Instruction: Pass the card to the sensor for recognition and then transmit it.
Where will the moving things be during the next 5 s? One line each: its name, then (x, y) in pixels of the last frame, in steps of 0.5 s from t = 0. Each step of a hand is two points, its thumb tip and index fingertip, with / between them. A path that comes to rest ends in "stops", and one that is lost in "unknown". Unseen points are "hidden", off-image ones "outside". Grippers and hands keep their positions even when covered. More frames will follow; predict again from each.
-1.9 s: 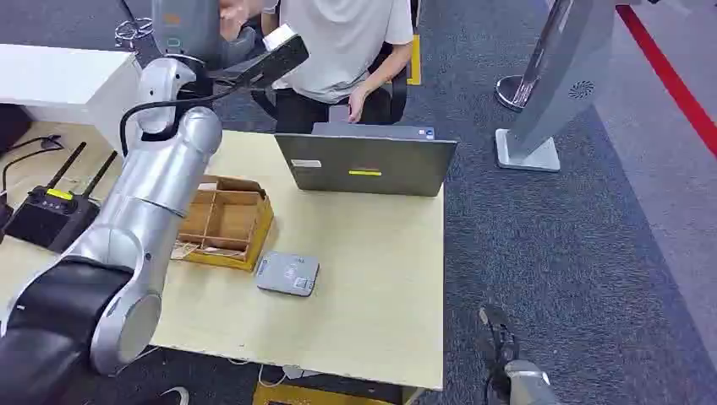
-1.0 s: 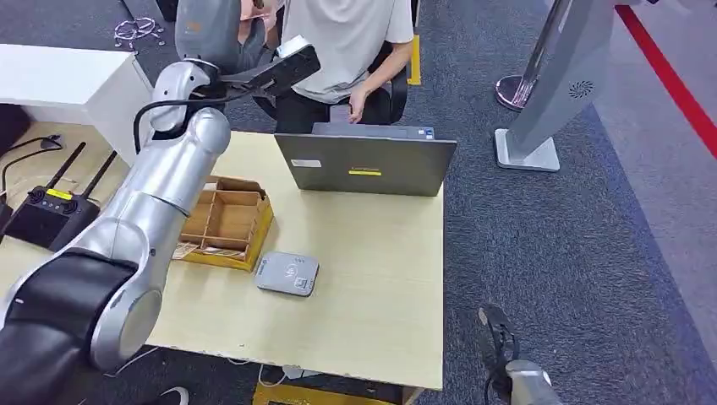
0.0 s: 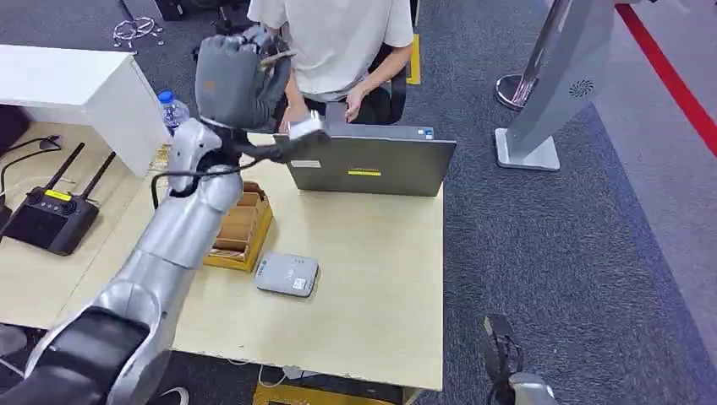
yellow printed card: (277, 58) (277, 220) hidden hidden hidden (270, 126) (261, 95) hidden hidden (259, 157) (259, 157)
left robot hand: (285, 60)/(276, 44) (282, 239)/(283, 223) (276, 265)/(277, 251) (276, 220)/(275, 205) (276, 174)/(273, 159) (274, 131)/(269, 114) (264, 107)/(260, 81) (273, 126)/(267, 65) (260, 183)/(259, 118) (237, 256)/(245, 202) (222, 264)/(238, 209)
right robot hand: (486, 330)/(492, 314) (516, 359)/(522, 345) (514, 364)/(520, 350) (509, 358)/(515, 345) (504, 353)/(509, 339) (498, 347)/(504, 333) (492, 340)/(497, 325) (491, 338)/(497, 324) (508, 352)/(514, 338) (531, 372)/(536, 359) (530, 374)/(536, 361)
human hand on the left: (294, 126)/(282, 131) outside outside outside outside (234, 109)/(244, 117) (260, 102)/(266, 116) (264, 136)/(255, 145) (266, 155)/(252, 161) (268, 161)/(255, 167) (267, 162)/(257, 168)

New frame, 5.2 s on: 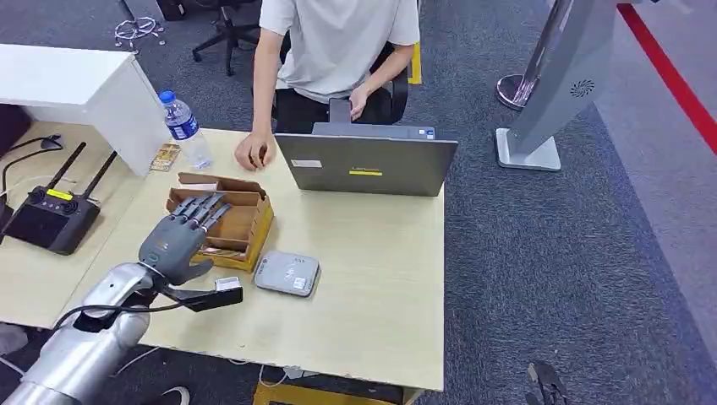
yellow printed card: (223, 251) (223, 251) (223, 251) (225, 248) (233, 241) (231, 229) (228, 135) (225, 41) (231, 28) (249, 40) hidden
left robot hand: (213, 262)/(231, 206) (217, 258)/(232, 202) (229, 253)/(241, 213) (229, 248)/(233, 239) (236, 242)/(235, 229) (223, 233)/(218, 222) (222, 139)/(218, 126) (222, 45)/(218, 30) (225, 37)/(212, 9) (232, 61)/(192, 2) (231, 78)/(196, 0)
right robot hand: (530, 375)/(536, 361) (530, 375)/(536, 361) (529, 373)/(534, 359) (529, 373)/(534, 358) (528, 371)/(533, 358) (529, 376)/(534, 364) (512, 360)/(518, 347) (496, 344)/(502, 331) (490, 340)/(496, 326) stops
human hand on the left: (267, 162)/(257, 168) (267, 162)/(257, 168) (267, 162)/(257, 168) (267, 162)/(257, 168) (267, 162)/(257, 168) (252, 147)/(247, 157) (245, 90)/(238, 105) (238, 34)/(230, 54) (238, 26)/(234, 48) (239, 29)/(243, 53) (247, 102)/(236, 115)

